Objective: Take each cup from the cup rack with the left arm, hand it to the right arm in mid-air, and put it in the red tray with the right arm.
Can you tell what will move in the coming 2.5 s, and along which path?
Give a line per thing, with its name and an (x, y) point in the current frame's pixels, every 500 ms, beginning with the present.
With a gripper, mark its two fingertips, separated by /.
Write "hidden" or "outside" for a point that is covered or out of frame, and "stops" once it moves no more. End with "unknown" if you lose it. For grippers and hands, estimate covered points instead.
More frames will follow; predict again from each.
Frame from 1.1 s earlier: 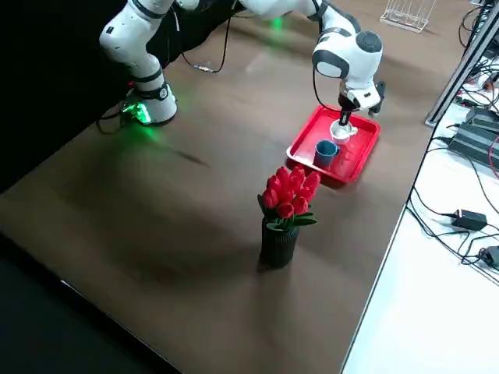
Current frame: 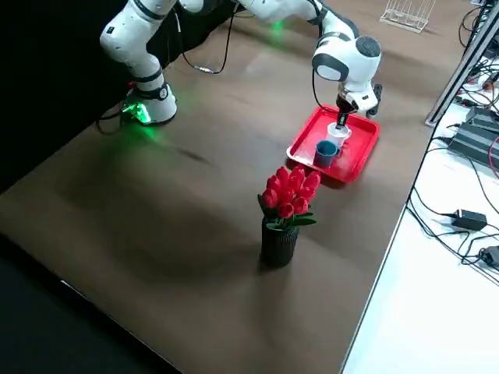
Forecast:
robot's right gripper: (337, 127)/(339, 121) (339, 130)/(342, 115) (351, 118)/(356, 98) (324, 95)/(338, 72) (290, 77)/(308, 54) (279, 83)/(297, 61)

